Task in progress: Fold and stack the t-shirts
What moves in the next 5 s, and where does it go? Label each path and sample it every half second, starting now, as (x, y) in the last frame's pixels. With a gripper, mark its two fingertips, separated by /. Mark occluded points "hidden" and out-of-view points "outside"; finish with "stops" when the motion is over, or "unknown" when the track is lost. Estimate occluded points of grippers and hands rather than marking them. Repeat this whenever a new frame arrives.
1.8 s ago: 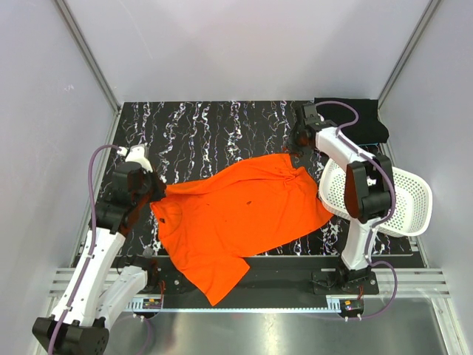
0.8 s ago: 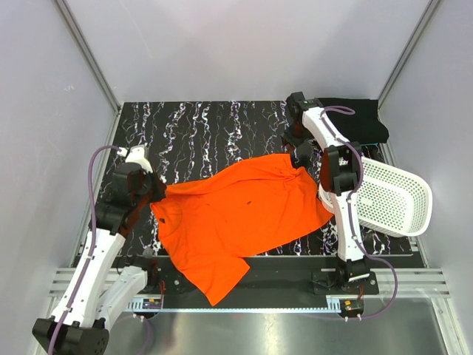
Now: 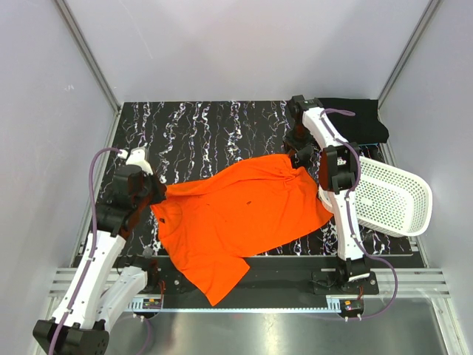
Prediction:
orange t-shirt: (234, 217) (234, 217) (224, 201) (204, 171) (193, 159) (191, 174) (208, 192) (224, 208) (215, 193) (212, 171) (201, 155)
robot's left gripper: (165, 187)/(165, 187) (165, 187)/(165, 187) (159, 172)/(159, 172) (89, 91)/(89, 91) (72, 121)/(72, 121) (44, 102)/(44, 102) (57, 175)/(57, 175) (55, 127)/(55, 127) (137, 101)/(137, 101) (145, 103)/(145, 103) (75, 61)/(75, 61)
robot's right gripper: (287, 153)/(291, 157) (286, 153)/(290, 157) (287, 143)/(287, 143) (304, 81)/(304, 81) (336, 119)/(336, 119) (323, 99)/(323, 99) (352, 155)/(352, 155) (328, 99)/(328, 99) (285, 109)/(285, 109) (277, 107)/(277, 107) (313, 95)/(313, 95)

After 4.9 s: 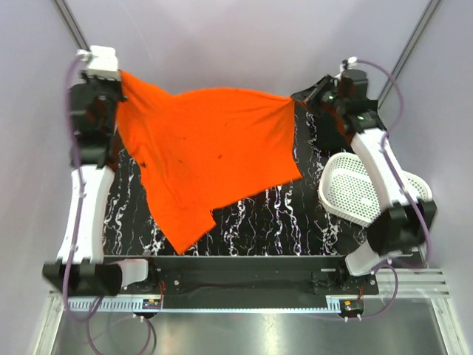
orange t-shirt: (204, 154) (194, 159) (198, 197) (227, 193) (230, 182) (231, 178) (232, 179) (233, 184) (234, 186) stops
robot's left gripper: (109, 67)/(109, 67) (52, 105)/(52, 105) (52, 69)/(52, 69) (150, 101)/(150, 101) (160, 112)/(160, 112) (159, 110)/(159, 110) (163, 120)/(163, 120) (166, 144)/(166, 144) (173, 166)/(173, 166) (181, 182)/(181, 182) (176, 180)/(176, 180)
robot's right gripper: (293, 96)/(293, 96) (354, 136)/(354, 136) (329, 105)/(329, 105) (290, 128)/(290, 128) (287, 109)/(287, 109) (291, 104)/(291, 104) (292, 112)/(292, 112) (295, 119)/(295, 119) (301, 121)/(301, 121) (302, 131)/(302, 131) (304, 132)/(304, 132)

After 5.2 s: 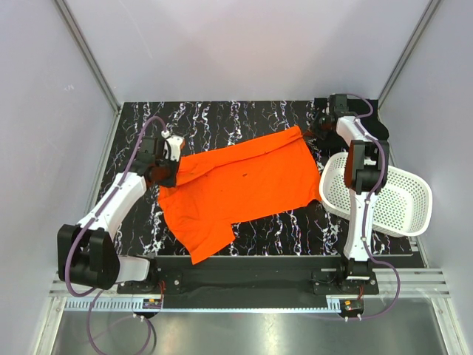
robot's left gripper: (175, 182)/(175, 182) (175, 188)/(175, 188) (181, 191)/(181, 191) (183, 195)/(184, 196) (169, 187)/(174, 188) (157, 177)/(164, 175) (162, 162)/(168, 160) (161, 161)/(166, 160) (159, 151)/(164, 150) (180, 165)/(189, 167) (190, 191)/(198, 193)
robot's right gripper: (304, 133)/(304, 133) (305, 134)/(305, 134) (306, 136)/(309, 138) (303, 134)/(306, 136) (306, 139)/(310, 142) (306, 141)/(309, 143) (307, 144)/(307, 144) (310, 145)/(310, 145) (309, 144)/(313, 147) (291, 133)/(302, 139) (284, 150)/(295, 156)

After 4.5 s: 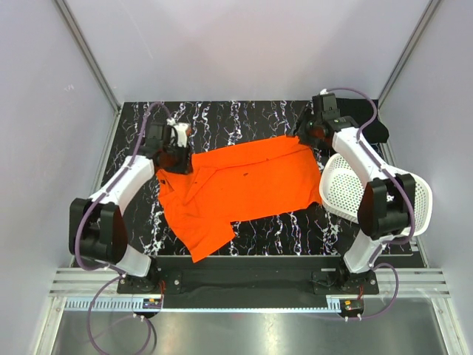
robot's left gripper: (183, 169)/(191, 170) (190, 192)/(198, 194) (186, 195)/(194, 197) (191, 197)/(191, 197) (200, 189)/(200, 189) (209, 196)/(209, 196) (214, 196)/(214, 196) (214, 193)/(219, 193) (158, 161)/(162, 159) (156, 178)/(159, 177) (155, 174)/(158, 173)
robot's right gripper: (289, 135)/(300, 141) (283, 150)/(295, 155) (262, 157)/(274, 161) (262, 154)/(274, 158) (261, 153)/(273, 157) (261, 153)/(273, 158) (261, 152)/(272, 156) (253, 152)/(264, 157) (215, 169)/(227, 170) (203, 172)/(215, 172) (215, 176)/(215, 176)

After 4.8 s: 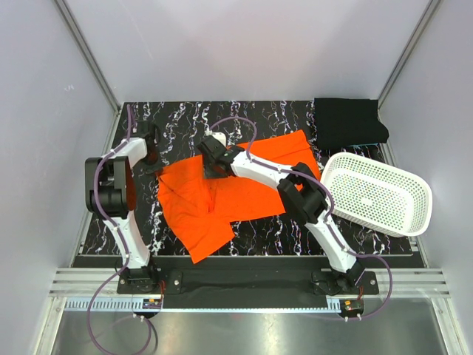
orange t-shirt: (234, 189) (233, 187) (232, 187) (232, 186) (232, 186) (228, 184) (226, 175) stops
robot's left gripper: (155, 176)/(158, 175) (154, 172)/(157, 171) (151, 168)/(156, 167) (147, 164)/(153, 162) (156, 171)/(162, 170) (156, 168)/(162, 167) (156, 141)/(163, 140) (162, 143)/(169, 141) (171, 178)/(178, 176) (172, 168)/(180, 167) (169, 163)/(175, 161)
robot's right gripper: (207, 176)/(216, 175) (231, 182)/(231, 182) (238, 185)/(238, 185) (231, 176)/(235, 176) (226, 184)/(229, 183) (228, 184)/(234, 183) (242, 148)/(250, 149) (272, 154)/(280, 156) (282, 162)/(287, 164) (296, 151)/(302, 155) (302, 151)/(307, 155)

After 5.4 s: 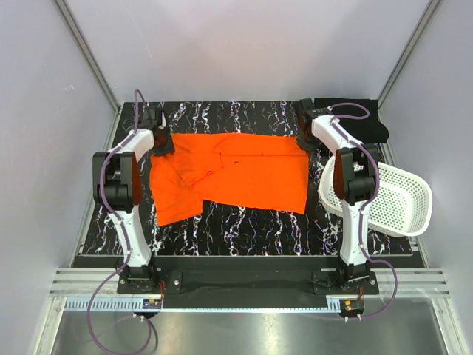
orange t-shirt: (225, 174) (225, 174) (225, 174) (224, 173) (224, 173) (221, 174) (218, 175) (216, 175) (216, 175) (218, 172) (219, 167)
robot's left gripper: (166, 154)/(172, 153) (165, 155)/(169, 154) (164, 151)/(169, 150) (165, 150)/(165, 150) (162, 148)/(162, 148) (160, 148)/(160, 148) (157, 150)/(157, 150) (153, 148)/(157, 146) (155, 135)/(161, 132) (157, 136)/(164, 134) (155, 133)/(162, 129)
robot's right gripper: (304, 150)/(309, 154) (307, 151)/(312, 155) (306, 151)/(311, 155) (308, 154)/(308, 154) (308, 151)/(308, 151) (306, 159)/(306, 159) (301, 161)/(301, 161) (298, 160)/(301, 163) (291, 141)/(294, 145) (290, 148)/(293, 151) (292, 138)/(296, 141)

